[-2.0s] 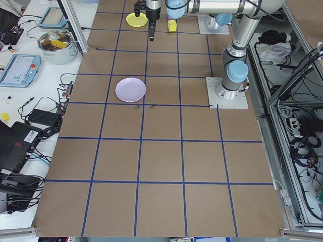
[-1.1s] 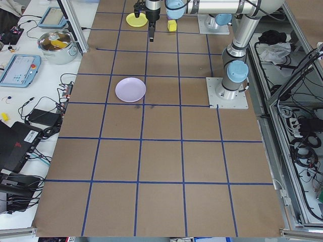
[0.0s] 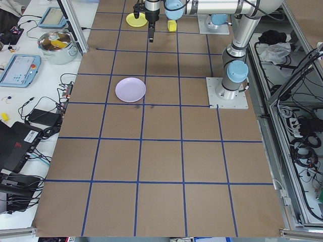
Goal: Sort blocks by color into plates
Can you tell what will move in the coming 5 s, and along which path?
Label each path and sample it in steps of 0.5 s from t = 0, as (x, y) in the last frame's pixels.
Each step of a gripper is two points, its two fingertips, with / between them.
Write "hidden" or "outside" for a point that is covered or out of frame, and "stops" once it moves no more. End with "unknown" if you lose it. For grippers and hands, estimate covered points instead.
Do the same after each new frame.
yellow block: (172, 25) (172, 25) (172, 25) (172, 25) (172, 25) (172, 25) (159, 22) (143, 18) (138, 17) stops
right gripper: outside outside (168, 24)/(168, 19) (169, 24)/(169, 20) (170, 26)/(170, 21) (171, 27)/(171, 23) (158, 24)/(158, 20) (141, 21)/(142, 16) outside outside outside

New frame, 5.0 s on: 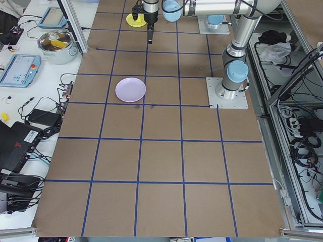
purple block: hidden hidden hidden hidden hidden (167, 26) (165, 38) (163, 49) (162, 55) (161, 57) (160, 58)
right gripper: outside outside (170, 18)/(170, 14) (170, 21)/(169, 17) (169, 25)/(168, 20) (168, 29)/(167, 24) (166, 41)/(164, 36) (163, 52)/(162, 47) outside outside outside

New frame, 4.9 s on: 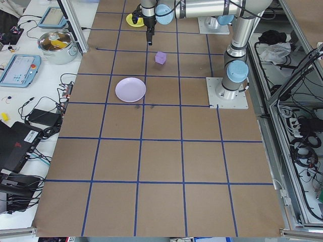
purple block: (160, 58) (160, 58) (160, 58) (160, 58) (160, 58) (158, 56) (155, 54) (152, 55) (140, 66) (133, 75) (132, 78)
left gripper: (150, 45)/(149, 42) (153, 51)/(151, 46) (156, 56)/(153, 51) (158, 59)/(155, 54) (160, 62)/(158, 56) (157, 60)/(155, 54) (155, 58)/(153, 52) (151, 58)/(149, 53) (140, 70)/(138, 64) (134, 77)/(131, 71) (133, 78)/(130, 72)

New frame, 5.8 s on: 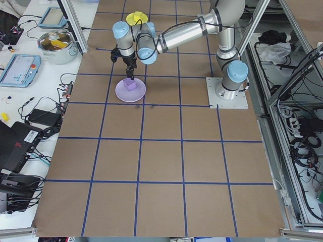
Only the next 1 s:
left gripper: (132, 79)/(129, 74) (139, 62)/(138, 57) (147, 45)/(146, 41)

